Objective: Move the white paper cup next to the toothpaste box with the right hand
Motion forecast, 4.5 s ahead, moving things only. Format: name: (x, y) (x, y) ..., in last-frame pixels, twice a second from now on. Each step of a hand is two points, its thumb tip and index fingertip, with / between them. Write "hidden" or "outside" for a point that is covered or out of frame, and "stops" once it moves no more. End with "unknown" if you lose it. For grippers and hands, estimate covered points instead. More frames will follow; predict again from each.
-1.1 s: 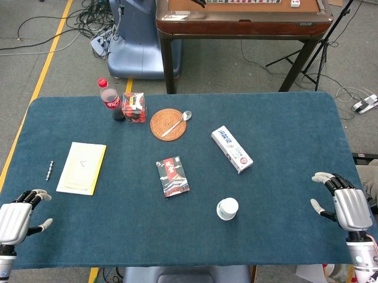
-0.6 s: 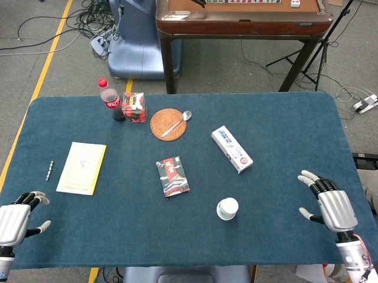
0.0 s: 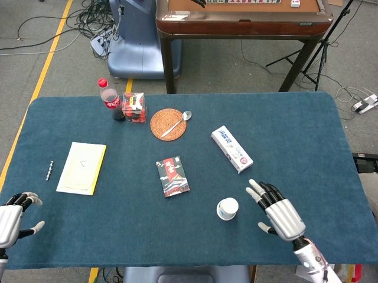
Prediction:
white paper cup: (227, 209) (227, 209) (226, 206) (221, 198) (217, 189) (211, 180) (206, 170) (203, 166) stops
left robot hand: (44, 222)/(41, 203) (41, 221)/(38, 202) (38, 220)/(35, 201) (37, 220)/(34, 201) (36, 221)/(33, 201) (35, 220)/(32, 201) (33, 220)/(30, 200) (33, 220)/(29, 201) (37, 223)/(35, 203) (43, 226)/(42, 206)
right robot hand: (259, 224)/(247, 189) (239, 221)/(225, 189) (231, 214)/(218, 183) (227, 205)/(216, 174) (222, 196)/(212, 165) (217, 187)/(208, 155) (212, 179)/(203, 146) (213, 178)/(204, 146) (248, 191)/(237, 155) (297, 207)/(290, 166)

